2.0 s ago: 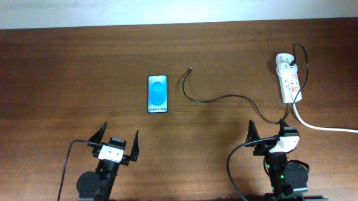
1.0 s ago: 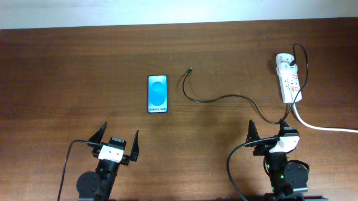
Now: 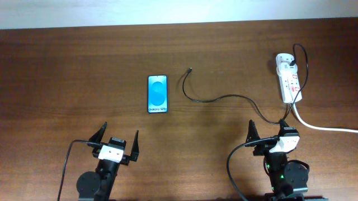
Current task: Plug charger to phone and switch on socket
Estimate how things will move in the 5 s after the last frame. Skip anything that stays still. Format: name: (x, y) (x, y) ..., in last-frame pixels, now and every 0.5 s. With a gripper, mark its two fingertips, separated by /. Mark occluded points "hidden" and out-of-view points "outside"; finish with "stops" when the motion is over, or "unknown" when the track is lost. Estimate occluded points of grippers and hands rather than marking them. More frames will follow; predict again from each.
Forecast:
robot's left gripper: (106, 124)/(136, 132) (106, 124)/(136, 132) (104, 123)/(134, 130) (98, 108)/(131, 115) (126, 71)/(151, 77) (145, 86)/(168, 91) (142, 90)/(165, 92) (145, 94)/(168, 94) (146, 95)/(168, 95) (148, 93)/(169, 94) (149, 92)/(168, 92)

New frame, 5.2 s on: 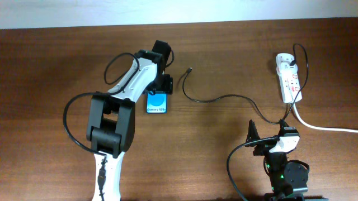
blue-screen Galaxy phone: (157, 94) (158, 84) (159, 78) (157, 66) (154, 63) (161, 62) (169, 61) (171, 61) (164, 65) (158, 68) (155, 70)
robot's left gripper: (148, 93)/(167, 93) (149, 84)/(168, 84) (151, 77)/(171, 77) (147, 60)/(167, 57) (145, 62)/(162, 53) (151, 75)/(164, 59) (166, 74)/(172, 52) (167, 71)/(172, 48) (160, 75)/(166, 53) (154, 79)/(162, 59) (149, 80)/(156, 61)
robot's right gripper: (252, 121)/(280, 120) (252, 121)/(280, 120) (252, 121)/(280, 120) (252, 103)/(284, 98) (236, 81)/(264, 74) (224, 79)/(244, 80) (225, 78)/(246, 80) (225, 77)/(245, 80) (225, 75)/(245, 79) (208, 75)/(228, 79) (193, 70)/(212, 74)

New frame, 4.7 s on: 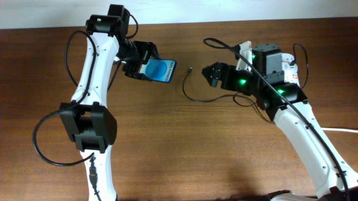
blue-screen Galaxy phone: (156, 69) (154, 71) (156, 76) (158, 79) (163, 79) (176, 76) (199, 60) (208, 36) (208, 29) (205, 23) (200, 12)
robot's left gripper: (152, 80)/(159, 60) (148, 81)/(155, 62) (149, 86)/(156, 67) (152, 88)/(161, 70) (153, 89)/(162, 71) (158, 80)/(158, 80) (161, 65)/(161, 65) (188, 47)/(190, 46) (192, 35)/(195, 30) (192, 21)/(194, 15) (193, 4)/outside
robot's right gripper: (203, 71)/(223, 75) (189, 69)/(206, 73) (165, 75)/(177, 79) (163, 79)/(172, 82) (164, 79)/(169, 81) (167, 81)/(168, 81) (208, 57)/(208, 58) (218, 38)/(218, 38) (218, 32)/(218, 33) (210, 29)/(210, 29) (205, 22)/(205, 22)

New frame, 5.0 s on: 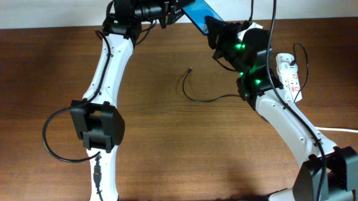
blue-screen Galaxy phone: (200, 12) (195, 13) (199, 12) (194, 23) (178, 44) (167, 54) (162, 57) (161, 58) (161, 59) (164, 59) (168, 59)
black charger cable: (249, 99) (249, 99) (249, 99) (249, 99) (249, 99) (249, 99) (249, 99) (249, 99) (249, 99) (252, 102) (255, 105)
robot's left gripper: (193, 4)/outside (192, 3)/outside (193, 2)/(194, 1) (197, 16)/(197, 15) (180, 37)/(181, 36) (165, 46)/(165, 46) (165, 49)/(165, 48) (165, 49)/(165, 48) (165, 50)/(165, 49) (165, 49)/(165, 49) (171, 47)/(171, 47)
robot's right gripper: (205, 22)/(205, 22) (198, 21)/(198, 21) (195, 20)/(195, 23) (204, 27)/(207, 39) (209, 60)/(220, 68) (192, 65)/(202, 71) (184, 69)/(191, 74) (182, 72)/(188, 76) (185, 73)/(186, 74) (201, 64)/(201, 64) (214, 75)/(214, 75)

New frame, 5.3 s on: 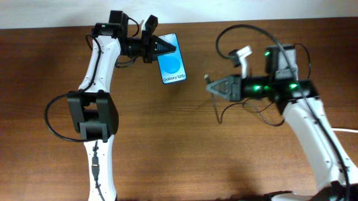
blue-screen Galaxy phone: (170, 59) (169, 58) (167, 57) (161, 55) (165, 55) (167, 56) stops
black charger cable: (256, 107) (251, 106) (246, 105) (243, 105) stops
robot's left gripper: (176, 49)/(176, 48) (179, 50)/(179, 50) (179, 50)/(179, 50) (165, 45)/(165, 44) (169, 45)/(169, 45) (172, 46)/(172, 46) (172, 46)/(172, 46) (171, 46)/(171, 45) (174, 46)/(174, 46) stops
robot's right gripper: (207, 88)/(207, 88) (180, 95)/(180, 95) (178, 91)/(178, 91) (177, 88)/(177, 88) (173, 92)/(173, 92) (172, 90)/(172, 90) (176, 88)/(177, 88) stops

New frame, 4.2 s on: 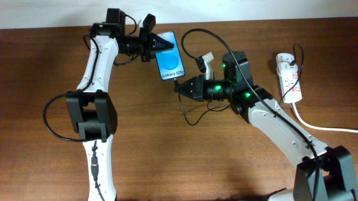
blue-screen Galaxy phone: (169, 56) (169, 56) (170, 56) (170, 56) (171, 56) (173, 57) (177, 59) (175, 64) (168, 72) (168, 86) (170, 90)
robot's left gripper: (174, 46)/(174, 46) (174, 46)/(174, 46) (175, 47)/(175, 46) (175, 47)/(175, 46) (177, 47)/(177, 47) (178, 47)/(178, 47) (184, 50)/(184, 50) (180, 49)/(180, 48) (173, 65)/(173, 65) (173, 80)/(173, 80) (176, 85)/(177, 85)
robot's right gripper: (176, 89)/(176, 89) (175, 90)/(175, 90) (176, 90)/(176, 90) (175, 88)/(175, 88) (177, 88)/(177, 88) (177, 88)/(177, 88) (178, 93)/(180, 93) (195, 81)/(200, 84) (210, 89)/(225, 95) (219, 84)/(242, 90) (219, 84)/(242, 90)

